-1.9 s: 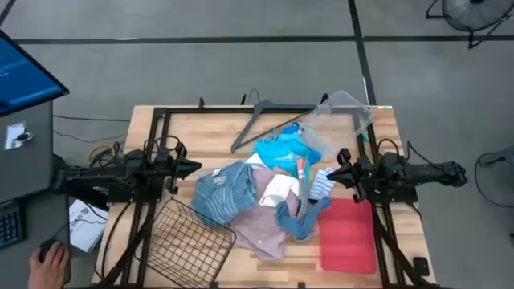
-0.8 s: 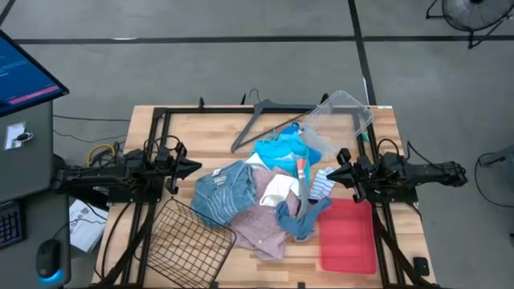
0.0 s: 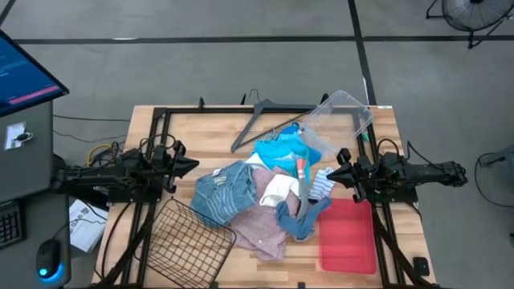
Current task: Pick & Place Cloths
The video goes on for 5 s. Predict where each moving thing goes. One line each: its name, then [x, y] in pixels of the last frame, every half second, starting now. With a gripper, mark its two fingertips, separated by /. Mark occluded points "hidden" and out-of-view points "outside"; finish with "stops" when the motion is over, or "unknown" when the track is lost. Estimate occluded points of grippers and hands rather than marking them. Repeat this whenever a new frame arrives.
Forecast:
blue denim garment: [224, 193] [224, 193] [224, 193] [224, 193] [224, 193] [224, 193] [224, 193] [224, 193] [223, 192] [219, 189] [216, 186]
robot's left gripper: [199, 163]/[199, 164] [173, 152]/[173, 153] [163, 149]/[162, 150] [167, 142]/[167, 143] [223, 156]/[222, 159] [240, 169]/[236, 182] [247, 174]/[248, 187] [250, 194]/[251, 207] [243, 195]/[245, 208] [231, 193]/[233, 202] [232, 192]/[232, 192]
robot's right gripper: [327, 177]/[326, 176] [331, 174]/[331, 172] [345, 165]/[345, 164] [345, 161]/[344, 160] [345, 149]/[344, 143] [345, 153]/[343, 140] [343, 155]/[341, 141] [341, 156]/[339, 143] stops

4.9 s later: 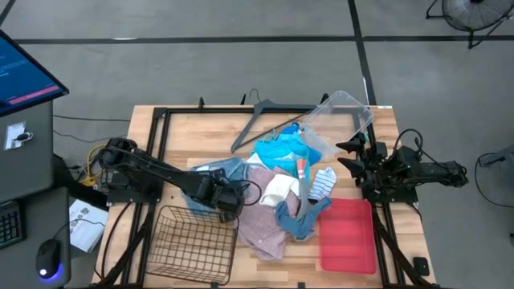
blue denim garment: [214, 186] [222, 186] [223, 199] [208, 224] [181, 241] [181, 246] [182, 248] [182, 252] stops
black wire basket: [193, 245] [193, 245] [191, 246] [187, 251] [183, 255] stops
robot's left gripper: [231, 193]/[231, 194] [230, 178]/[230, 178] [214, 209]/[214, 209] [196, 247]/[196, 247] [167, 274]/[167, 274] [174, 285]/[174, 285] [181, 276]/[182, 279] [194, 263]/[198, 267] [202, 249]/[205, 253] [243, 174]/[244, 184] [264, 169]/[267, 188]

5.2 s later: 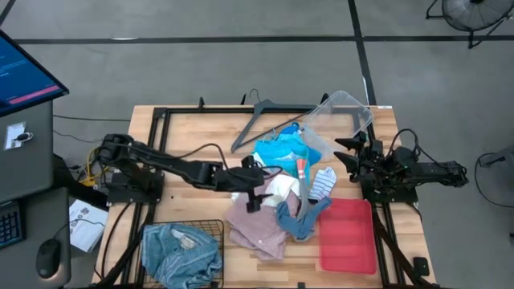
white sock: [279, 189] [279, 189] [274, 181] [270, 173] [266, 166] [267, 165] [283, 171] [326, 196] [347, 228] [344, 231] [341, 236]
robot's left gripper: [270, 176]/[272, 194] [269, 181]/[272, 196] [271, 175]/[271, 176] [264, 148]/[264, 148] [266, 155]/[266, 155] [266, 160]/[266, 160] [265, 154]/[266, 161] stops
robot's right gripper: [334, 152]/[335, 140] [334, 152]/[335, 140] [331, 151]/[334, 138] [301, 149]/[307, 134] [262, 166]/[263, 149] [257, 167]/[257, 161] [282, 160]/[282, 160] [330, 191]/[330, 191] [352, 224]/[352, 224] [339, 217]/[339, 217] [341, 228]/[343, 227]

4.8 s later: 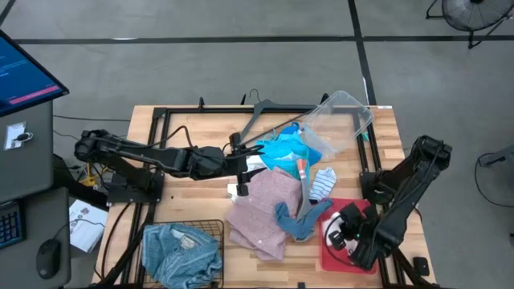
grey and pink sock: [303, 198] [303, 198] [303, 198] [303, 198] [303, 198] [303, 198] [304, 179] [315, 166] [331, 187] [339, 211] [346, 236]
robot's left gripper: [264, 154]/[267, 166] [250, 136]/[253, 149] [234, 131]/[237, 143] [231, 132]/[234, 145] [232, 127]/[235, 139] stops
robot's right gripper: [340, 225]/[341, 225] [338, 224]/[347, 215] [329, 208]/[334, 190] [310, 211]/[310, 193] [302, 191]/[310, 177] [300, 191]/[309, 180] [303, 181]/[304, 181] [316, 143]/[316, 143] [339, 193]/[339, 193] [354, 230]/[354, 230] [352, 270]/[352, 270]

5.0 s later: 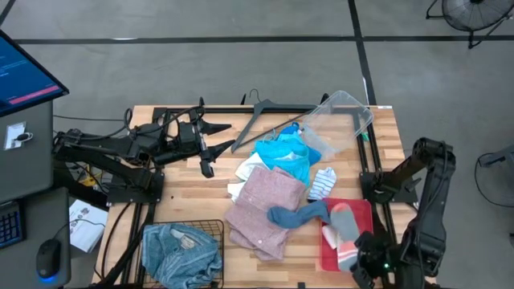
dark blue sock: [299, 215] [299, 215] [299, 215] [299, 215] [299, 215] [301, 212] [324, 198] [338, 226] [344, 235] stops
robot's right gripper: [352, 270]/[352, 270] [351, 231]/[351, 231] [346, 235]/[350, 231] [323, 228]/[331, 211] [306, 219]/[307, 201] [306, 212]/[306, 210] [328, 196]/[328, 195] [344, 221]/[344, 221] [350, 233]/[353, 230] [340, 224]/[351, 211] [324, 185]/[339, 178]

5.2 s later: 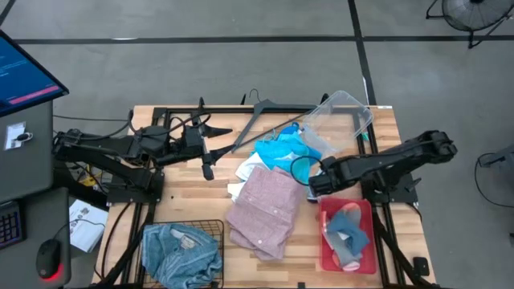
blue and white striped sock: [322, 185] [322, 185] [320, 180] [321, 189] [335, 224] [338, 230] stops
pink buttoned shirt: [264, 213] [264, 213] [264, 213] [264, 213] [264, 213] [264, 213] [264, 213] [264, 213] [264, 212] [262, 205] [261, 199]
robot's left gripper: [233, 131]/[236, 144] [233, 131]/[236, 144] [233, 131]/[236, 144] [233, 131]/[236, 144] [233, 131]/[236, 144] [233, 131]/[236, 144] [233, 131]/[236, 144] [232, 135]/[235, 148] [221, 139]/[223, 153] [216, 141]/[217, 155] [225, 155]/[225, 168]
robot's right gripper: [324, 184]/[338, 178] [321, 185]/[332, 182] [319, 176]/[319, 176] [323, 195]/[323, 195] [346, 225]/[346, 225] [340, 233]/[344, 230] [338, 228]/[349, 220] [301, 205]/[311, 198] [284, 214]/[296, 210] [274, 216]/[280, 213] [269, 202]/[270, 201]

